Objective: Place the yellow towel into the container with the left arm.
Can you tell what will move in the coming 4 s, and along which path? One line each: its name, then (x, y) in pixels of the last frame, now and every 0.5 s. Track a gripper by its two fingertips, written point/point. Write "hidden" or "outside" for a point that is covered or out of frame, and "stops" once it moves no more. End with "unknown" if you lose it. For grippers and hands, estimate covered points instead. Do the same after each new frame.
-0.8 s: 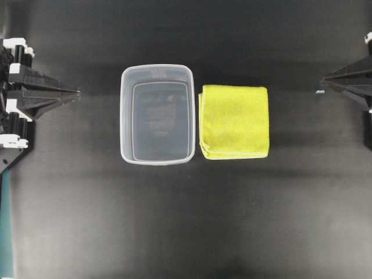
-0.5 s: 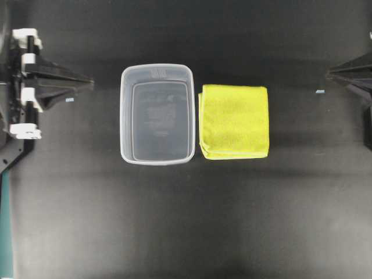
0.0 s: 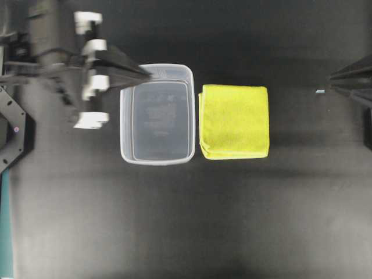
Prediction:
yellow towel: (234, 122) (234, 122) (234, 122) (235, 122) (241, 117) (206, 110) (174, 111) (168, 117) (162, 122)
left gripper: (151, 74)/(151, 77) (182, 83)/(179, 98) (212, 92)/(208, 119) (237, 102)/(232, 134) (240, 106)/(237, 118) (202, 102)/(200, 108) (170, 94)/(168, 107) (167, 86)/(164, 109) (165, 78)/(161, 112)
right gripper: (330, 76)/(330, 86) (339, 69)/(340, 89) (348, 61)/(350, 91) (356, 55)/(360, 93) (360, 53)/(364, 93) (361, 52)/(365, 93) (362, 52)/(366, 92) (363, 51)/(367, 91) (365, 50)/(369, 91)

